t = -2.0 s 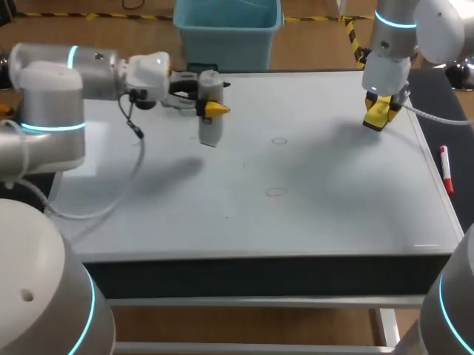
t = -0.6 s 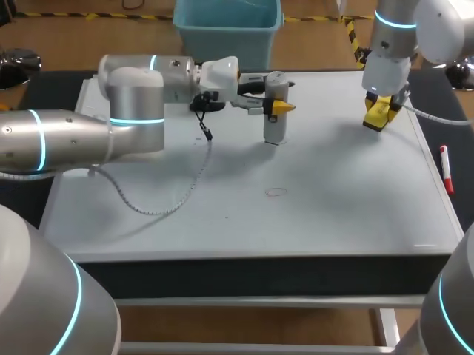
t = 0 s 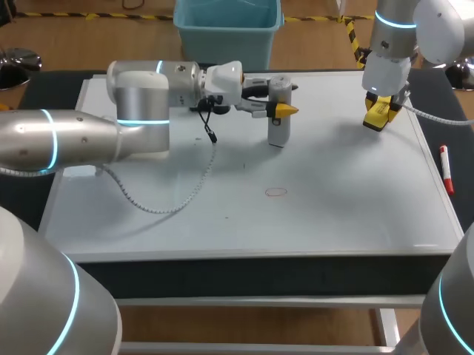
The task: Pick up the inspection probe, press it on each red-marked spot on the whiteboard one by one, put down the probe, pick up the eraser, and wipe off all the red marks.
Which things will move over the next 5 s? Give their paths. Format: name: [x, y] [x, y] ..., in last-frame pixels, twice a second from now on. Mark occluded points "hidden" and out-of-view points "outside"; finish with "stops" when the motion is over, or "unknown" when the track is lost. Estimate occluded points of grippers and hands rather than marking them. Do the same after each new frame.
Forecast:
grey inspection probe: [279, 111] [279, 112] [279, 113] [270, 104] [236, 107] [204, 111] [183, 112] [176, 109] [170, 107] stops
yellow whiteboard eraser: [380, 112] [380, 112] [380, 112] [380, 112] [380, 112] [380, 112] [372, 113] [353, 118] [334, 122] [304, 130] [285, 135]
robot's left gripper: [292, 96] [292, 99] [291, 98] [286, 88] [247, 90] [210, 96] [187, 90] [176, 88] stops
robot's right gripper: [382, 113] [382, 113] [382, 113] [382, 113] [382, 113] [382, 113] [382, 113] [382, 113] [353, 121] [304, 131] [281, 134]

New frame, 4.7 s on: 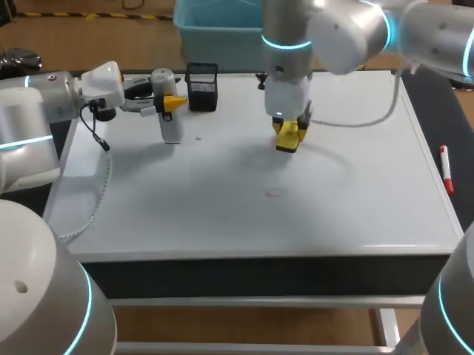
yellow whiteboard eraser: [289, 133] [282, 137] [275, 141] [277, 142] [292, 142] [307, 136] [322, 126] [338, 121] [351, 118] stops
robot's right gripper: [292, 134] [276, 134] [270, 140] [275, 144] [290, 144] [308, 141] [325, 126] [345, 122] [356, 119] stops

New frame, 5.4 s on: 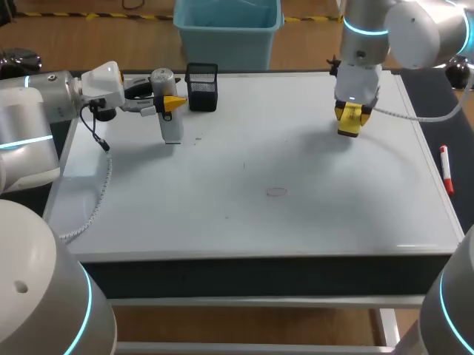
grey inspection probe: [167, 106] [193, 113] [238, 144] [264, 153] [286, 157] [281, 158] [281, 160] [281, 160] [278, 158] [274, 151] [253, 141]
robot's left gripper: [176, 88] [203, 97] [252, 132] [294, 138] [303, 142] [297, 143] [297, 144] [296, 145] [295, 145] [296, 139] [269, 126]

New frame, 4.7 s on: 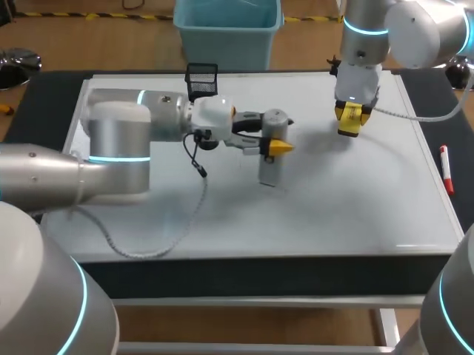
grey inspection probe: [273, 148] [240, 136] [210, 125] [190, 120] [176, 117] [163, 115] stops
yellow whiteboard eraser: [351, 118] [351, 118] [351, 118] [351, 118] [351, 118] [351, 118] [306, 140] [269, 163] [262, 175] [263, 184] [265, 189]
robot's left gripper: [287, 132] [254, 119] [220, 103] [190, 97] [173, 94] stops
robot's right gripper: [353, 119] [353, 119] [353, 119] [353, 119] [353, 119] [352, 120] [307, 142] [271, 164] [262, 176] [265, 185] [266, 190]

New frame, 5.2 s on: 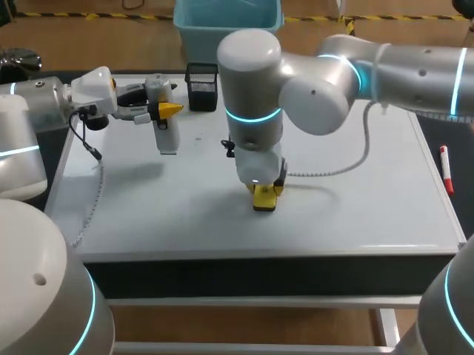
yellow whiteboard eraser: [265, 190] [273, 191] [290, 187] [309, 182] [321, 174] [327, 166] [333, 151] [339, 127] [325, 110] [313, 98] [309, 96]
robot's right gripper: [267, 190] [273, 192] [291, 192] [311, 188] [328, 165] [334, 159] [339, 154] [341, 127] [326, 110] [314, 96] [310, 96]

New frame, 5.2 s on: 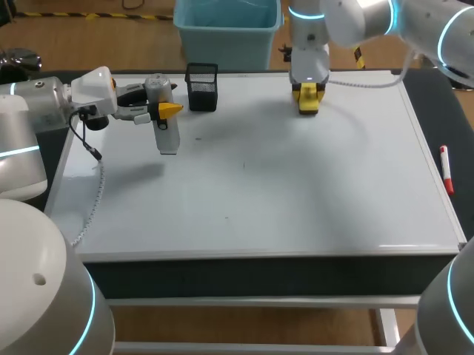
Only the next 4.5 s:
grey inspection probe: [163, 115] [163, 115] [163, 115] [163, 115] [163, 115] [163, 115] [163, 115] [163, 113] [162, 97] [167, 53]
robot's left gripper: [172, 95] [172, 95] [172, 95] [172, 95] [172, 95] [172, 95] [172, 95] [172, 95] [172, 81] [175, 32]
robot's right gripper: [309, 98] [308, 100] [311, 97] [338, 86] [353, 65] [360, 52] [365, 53] stops

